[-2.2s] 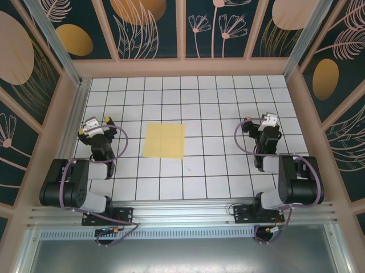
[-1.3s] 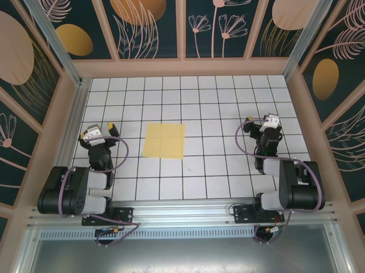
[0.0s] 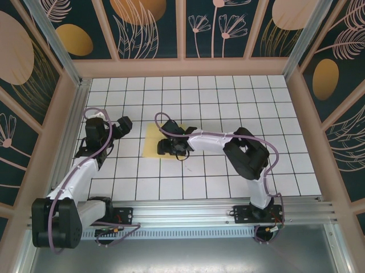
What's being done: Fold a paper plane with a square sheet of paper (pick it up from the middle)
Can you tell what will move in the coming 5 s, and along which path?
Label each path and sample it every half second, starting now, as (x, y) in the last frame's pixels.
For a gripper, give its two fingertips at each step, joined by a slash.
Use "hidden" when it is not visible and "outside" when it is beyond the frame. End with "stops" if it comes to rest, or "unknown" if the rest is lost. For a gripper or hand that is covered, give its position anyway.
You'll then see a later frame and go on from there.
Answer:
yellow paper sheet: (164, 140) (180, 151) (180, 151) (180, 151) (181, 150) (182, 150) (183, 150) (175, 143) (179, 145) (185, 149) (187, 150)
robot's left gripper: (112, 129)/(127, 120) (119, 133)/(133, 124) (137, 149)/(147, 142) (139, 152)/(149, 144) (139, 153)/(149, 145) (141, 153)/(150, 144) (145, 153)/(153, 145) (148, 150)/(155, 141) (150, 150)/(158, 142) (166, 152)/(172, 148) (176, 150)/(180, 148)
robot's right gripper: (162, 151)/(175, 152) (180, 159)/(195, 157) (174, 145)/(193, 147) (171, 150)/(190, 148) (173, 150)/(188, 148) (176, 149)/(188, 148) (181, 147)/(186, 148) (177, 139)/(180, 140) (181, 144)/(184, 145) (188, 147)/(191, 148) (189, 147)/(193, 149)

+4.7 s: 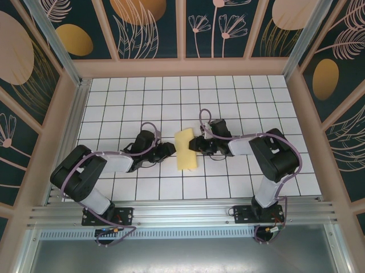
robot's left gripper: (171, 153)/(176, 150) (177, 149)/(181, 147) (177, 147)/(180, 144) (181, 150)/(181, 149) (182, 149)/(182, 148) (182, 148)/(182, 148) (180, 143)/(182, 142) (177, 144)/(180, 142) (175, 149)/(177, 148) stops
robot's right gripper: (188, 147)/(193, 149) (190, 148)/(193, 149) (192, 147)/(194, 148) (191, 146)/(194, 148) (194, 141)/(203, 144) (191, 142)/(199, 143) (197, 144)/(202, 145) stops

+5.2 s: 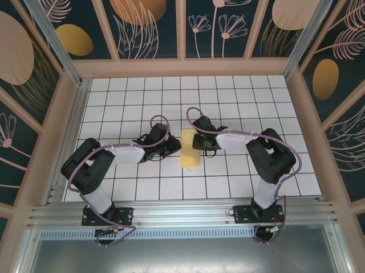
robot's left gripper: (178, 147)/(180, 146) (182, 141)/(183, 140) (183, 141)/(184, 140) (180, 144)/(181, 144) (180, 144)/(181, 144) (180, 144)/(181, 144) (179, 139)/(182, 138) (180, 142)/(182, 141) (180, 143)/(182, 142) stops
robot's right gripper: (197, 144)/(204, 145) (196, 144)/(204, 145) (195, 143)/(204, 145) (194, 143)/(203, 146) (193, 148)/(199, 150) (194, 151)/(199, 152) stops

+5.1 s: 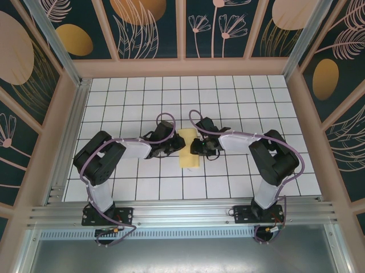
robot's right gripper: (194, 152)/(200, 153) (194, 152)/(200, 153) (193, 146)/(201, 148) (192, 146)/(194, 146) (193, 149)/(195, 150) (193, 156)/(195, 157) (191, 163)/(193, 163) (190, 168)/(192, 168) (191, 151)/(193, 152) (193, 157)/(195, 157) (193, 157)/(195, 157)

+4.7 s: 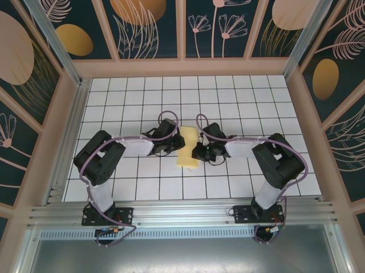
robot's left gripper: (181, 144)/(183, 143) (178, 148)/(179, 148) (180, 158)/(181, 158) (180, 158)/(181, 158) (180, 158)/(181, 158) (180, 158)/(181, 158) (180, 158)/(181, 158) (180, 158)/(181, 158) (185, 144)/(188, 143) (181, 138)/(185, 136) (179, 136)/(183, 134)
robot's right gripper: (193, 157)/(195, 157) (193, 157)/(195, 157) (193, 156)/(194, 157) (190, 142)/(192, 143) (191, 141)/(192, 141) (192, 139)/(193, 140) (194, 134)/(196, 135) (204, 123)/(206, 124) (206, 140)/(208, 141) (197, 133)/(202, 135) (191, 132)/(197, 134)

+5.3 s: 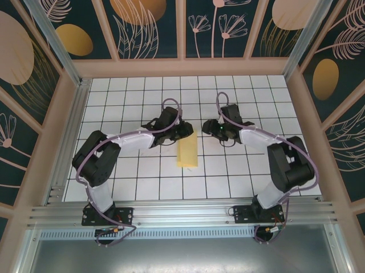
robot's left gripper: (188, 131)/(191, 130) (197, 133)/(198, 133) (198, 134)/(198, 134) (197, 134)/(197, 134) (197, 134)/(197, 134) (197, 134)/(197, 134) (197, 134)/(197, 134) (197, 133)/(197, 133) (197, 133)/(197, 133) (197, 133)/(197, 133) (175, 124)/(182, 120)
robot's right gripper: (204, 129)/(212, 133) (209, 139)/(214, 142) (206, 141)/(208, 142) (196, 147)/(196, 147) (194, 149)/(194, 149) (196, 165)/(196, 165) (193, 143)/(193, 143) (196, 141)/(196, 141) (196, 152)/(196, 152) (199, 160)/(200, 161) (195, 141)/(198, 142)

